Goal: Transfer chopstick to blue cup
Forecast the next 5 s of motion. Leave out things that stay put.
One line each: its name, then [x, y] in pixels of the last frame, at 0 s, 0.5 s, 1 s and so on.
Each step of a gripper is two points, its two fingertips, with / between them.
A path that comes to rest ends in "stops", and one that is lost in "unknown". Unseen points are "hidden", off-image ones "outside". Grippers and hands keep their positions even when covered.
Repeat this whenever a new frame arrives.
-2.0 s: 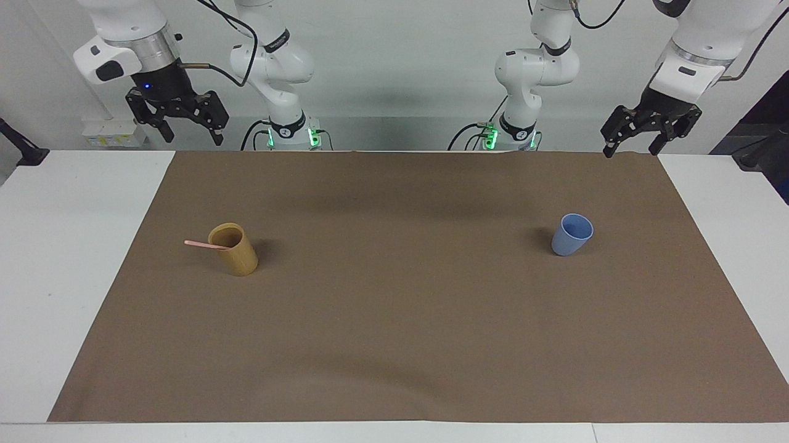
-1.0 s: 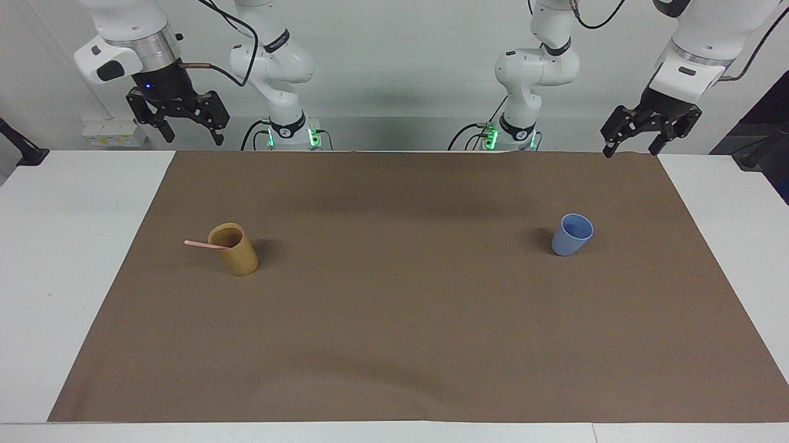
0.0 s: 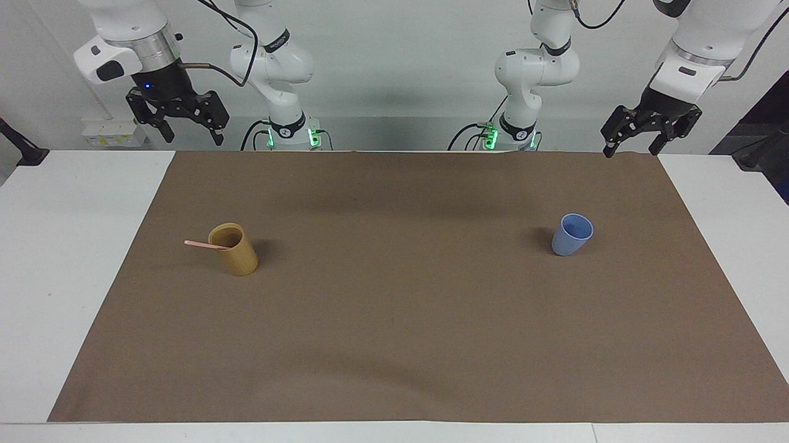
robot's left gripper: [609, 155]/[652, 152] [610, 155]/[652, 152] [610, 155]/[652, 152] [609, 155]/[652, 152] [608, 154]/[651, 153] [608, 154]/[651, 153] [609, 154]/[652, 153] [609, 154]/[652, 153] [596, 168]/[634, 165] [589, 199]/[622, 195] [584, 207]/[617, 203]

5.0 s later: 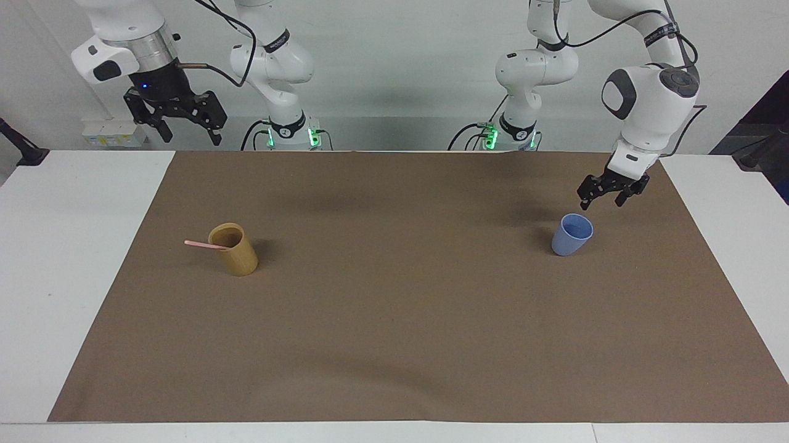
blue cup: [572, 235] [572, 235] [572, 235] [573, 234] [565, 230] [519, 223] [461, 213] [431, 216] [433, 223] [436, 231] [437, 232]
robot's left gripper: [584, 207]/[617, 204] [582, 225]/[613, 221] [579, 231]/[609, 227] [584, 230]/[594, 229] [586, 222]/[588, 222] [535, 218]/[536, 217] [462, 203]/[463, 203] [444, 211]/[445, 210] [445, 221]/[446, 220] [448, 222]/[449, 222] [443, 223]/[454, 220]

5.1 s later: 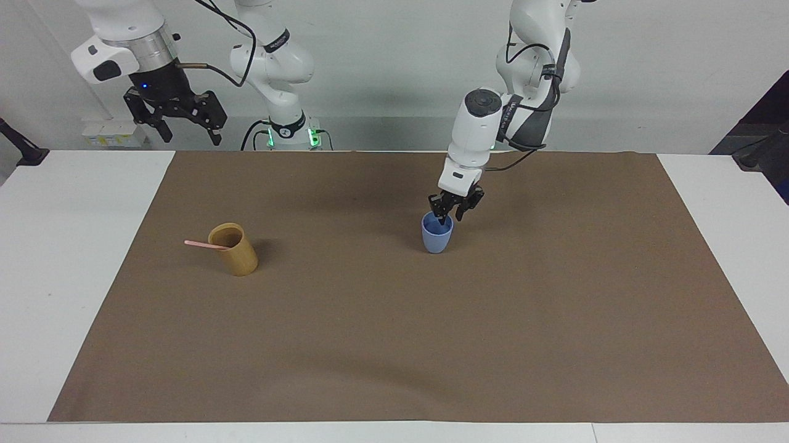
robot's left gripper: [441, 223]/[456, 220] [437, 219]/[467, 211] [508, 190]/[546, 187] [586, 167]/[625, 163] [592, 154]/[631, 152] [604, 144]/[644, 143] stops
robot's right gripper: [170, 139]/[216, 142] [170, 139]/[216, 142] [170, 139]/[216, 142] [170, 139]/[216, 142] [170, 139]/[216, 142] [170, 139]/[216, 142] [170, 139]/[216, 142] [170, 139]/[216, 142] [166, 142]/[213, 144] [162, 196]/[207, 199] [168, 238]/[207, 242]

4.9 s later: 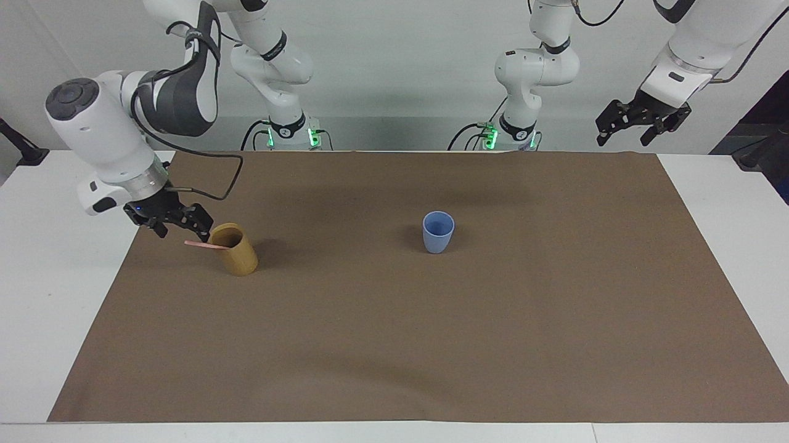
pink chopstick: [212, 246] [212, 246] [212, 246] [211, 236] [212, 213] [276, 192] [384, 175] [417, 184] [431, 200] [431, 211] [432, 220]
robot's right gripper: [166, 235]/[206, 239] [183, 243]/[212, 246] [195, 245]/[199, 245] [187, 229]/[190, 230] [205, 186]/[209, 186] [308, 167]/[312, 168] [380, 159]/[383, 159] [421, 182]/[425, 182] [423, 191]/[427, 191] [421, 201]/[424, 201] [420, 206]/[427, 206]

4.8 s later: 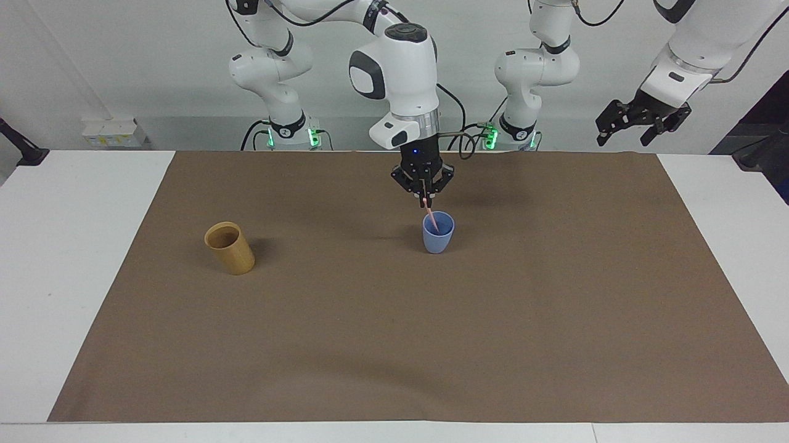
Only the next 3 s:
robot's right gripper: [423, 205]/[427, 205] [415, 206]/[432, 206] [396, 197]/[436, 199] [316, 171]/[357, 178] [240, 151]/[286, 156] [210, 137]/[257, 144] [200, 140]/[247, 145]

